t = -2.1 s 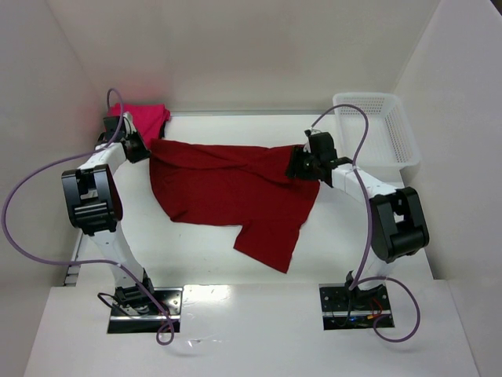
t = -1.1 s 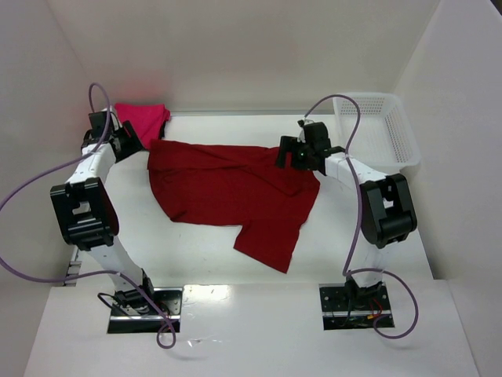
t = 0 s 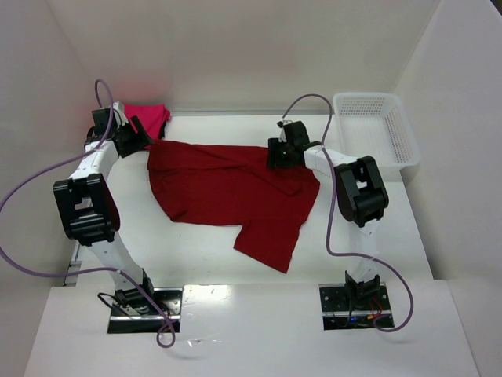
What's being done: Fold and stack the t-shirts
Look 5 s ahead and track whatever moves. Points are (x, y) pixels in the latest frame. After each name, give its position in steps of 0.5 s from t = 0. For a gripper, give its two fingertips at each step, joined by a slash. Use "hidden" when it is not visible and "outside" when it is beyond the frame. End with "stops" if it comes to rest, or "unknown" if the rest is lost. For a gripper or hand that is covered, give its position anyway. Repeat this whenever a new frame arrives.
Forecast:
robot's left gripper: (137, 149)/(152, 141) (137, 149)/(152, 141) (139, 148)/(154, 141) (142, 148)/(158, 141) (140, 150)/(158, 143) (140, 157)/(159, 150) (141, 150)/(159, 144) (146, 149)/(164, 144) (148, 144)/(165, 140) (153, 145)/(159, 143) (153, 138)/(153, 138)
robot's right gripper: (267, 165)/(280, 164) (271, 166)/(273, 166) (253, 190)/(258, 189) (251, 181)/(270, 178) (289, 145)/(309, 148) (289, 148)/(310, 151) (295, 148)/(306, 151) (303, 135)/(305, 135) (307, 135)/(309, 136) (306, 138)/(308, 139) (309, 131)/(311, 131)

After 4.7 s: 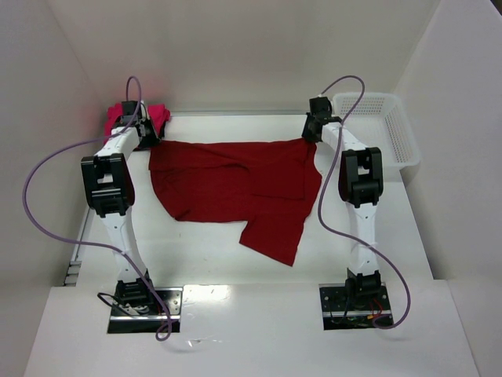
dark red t-shirt: (242, 188) (237, 179) (234, 176) stops
robot's left gripper: (153, 145)/(159, 143) (152, 133)/(152, 133) (152, 126)/(153, 125) stops
robot's right gripper: (306, 138)/(308, 139) (310, 128)/(312, 129) (310, 126)/(315, 127) (298, 123)/(311, 127) (296, 125)/(304, 128) (297, 130)/(300, 131) (305, 132)/(306, 132) (309, 123)/(313, 124) (297, 127)/(304, 129) (295, 134)/(297, 135) (303, 138)/(303, 138)

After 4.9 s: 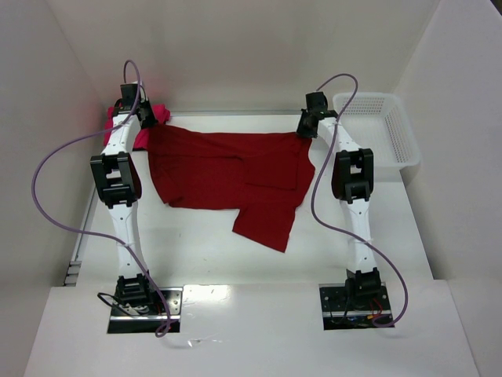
robot's left gripper: (154, 124)/(154, 124) (154, 124)/(154, 124) (145, 129)/(159, 125) (137, 133)/(156, 127) (162, 193)/(178, 185) (163, 203)/(176, 191) (162, 200)/(171, 191) (163, 202)/(169, 196) (165, 200)/(165, 200) stops
robot's right gripper: (299, 136)/(299, 136) (305, 140)/(305, 140) (296, 135)/(316, 141) (270, 110)/(291, 115) (264, 136)/(285, 138) (267, 130)/(290, 133) (268, 132)/(291, 136) (269, 134)/(292, 137) (280, 160)/(303, 166) (285, 188)/(304, 197) (279, 213)/(299, 221)

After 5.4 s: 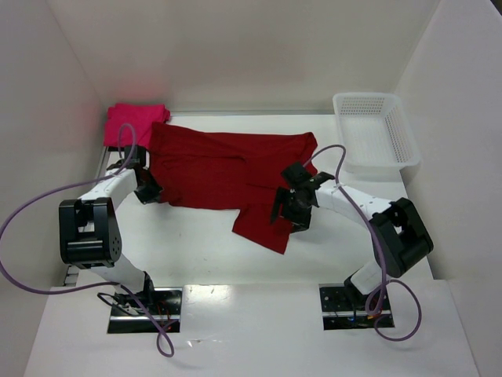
dark red t-shirt: (236, 176) (235, 176) (233, 176) (231, 177) (231, 177) (231, 177) (231, 176) (231, 171) (230, 167) (229, 162) (229, 160)
robot's left gripper: (158, 200)/(158, 200) (147, 202)/(147, 202) (137, 205)/(137, 205) (133, 206)/(133, 206) (132, 206)/(132, 206) (132, 206)/(132, 206) (132, 206)/(132, 206) (129, 200)/(129, 200) (128, 177)/(128, 177) (132, 163)/(132, 163) (137, 156)/(137, 156)
robot's right gripper: (271, 224)/(291, 231) (270, 232)/(289, 239) (269, 235)/(288, 241) (270, 237)/(290, 244) (275, 242)/(288, 246) (280, 249)/(283, 250) (289, 241)/(289, 241) (294, 230)/(294, 230) (294, 189)/(294, 189) (298, 156)/(298, 156) (292, 150)/(292, 150)

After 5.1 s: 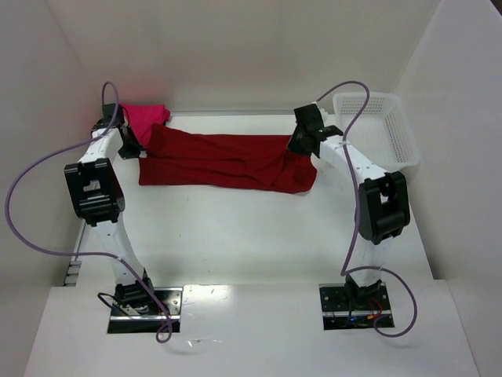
robot's left gripper: (137, 156)/(137, 156) (139, 147)/(139, 147) (141, 151)/(141, 151) (138, 142)/(141, 141) (135, 142)/(150, 135) (164, 143)/(181, 137) (170, 151)/(186, 146) (164, 149)/(180, 143) stops
robot's right gripper: (292, 150)/(292, 150) (299, 134)/(299, 134) (293, 139)/(293, 139) (291, 134)/(291, 134) (283, 127)/(283, 127) (275, 129)/(294, 136) (261, 148)/(280, 154) (256, 154)/(275, 159) (261, 163)/(274, 166) (267, 161)/(267, 161) (252, 138)/(257, 139)

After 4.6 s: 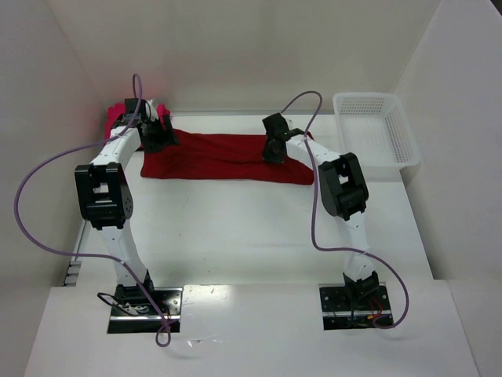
robot's left gripper: (162, 149)/(179, 143) (162, 152)/(178, 146) (161, 152)/(177, 146) (162, 154)/(178, 148) (161, 154)/(177, 148) (158, 159)/(175, 152) (157, 159)/(173, 153) (157, 159)/(173, 153) (157, 159)/(173, 153) (157, 159)/(173, 153) (151, 161)/(169, 155)
robot's right gripper: (267, 161)/(267, 161) (252, 138)/(257, 140) (251, 138)/(271, 145) (249, 123)/(268, 130) (241, 131)/(259, 135) (243, 144)/(260, 145) (245, 139)/(259, 140) (252, 141)/(254, 142) (241, 132)/(245, 132) (234, 131)/(254, 133) (276, 136)/(285, 138)

